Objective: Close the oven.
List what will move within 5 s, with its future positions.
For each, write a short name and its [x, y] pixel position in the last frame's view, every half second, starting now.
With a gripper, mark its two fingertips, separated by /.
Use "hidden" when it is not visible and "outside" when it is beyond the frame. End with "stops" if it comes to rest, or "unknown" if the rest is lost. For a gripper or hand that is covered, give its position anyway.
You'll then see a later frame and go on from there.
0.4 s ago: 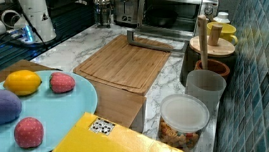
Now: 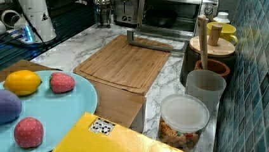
toaster oven glass door: [160, 39] [160, 39] [160, 39] [160, 39] [160, 39] [160, 39] [160, 39] [160, 38] [160, 36] [160, 34] [161, 31]
robot gripper: outside outside outside outside [154, 45]/[157, 45] [154, 44]/[157, 45] [155, 43]/[158, 43] [156, 42]/[159, 42] [155, 39]/[159, 40] [155, 37]/[158, 38] [156, 31]/[159, 32]

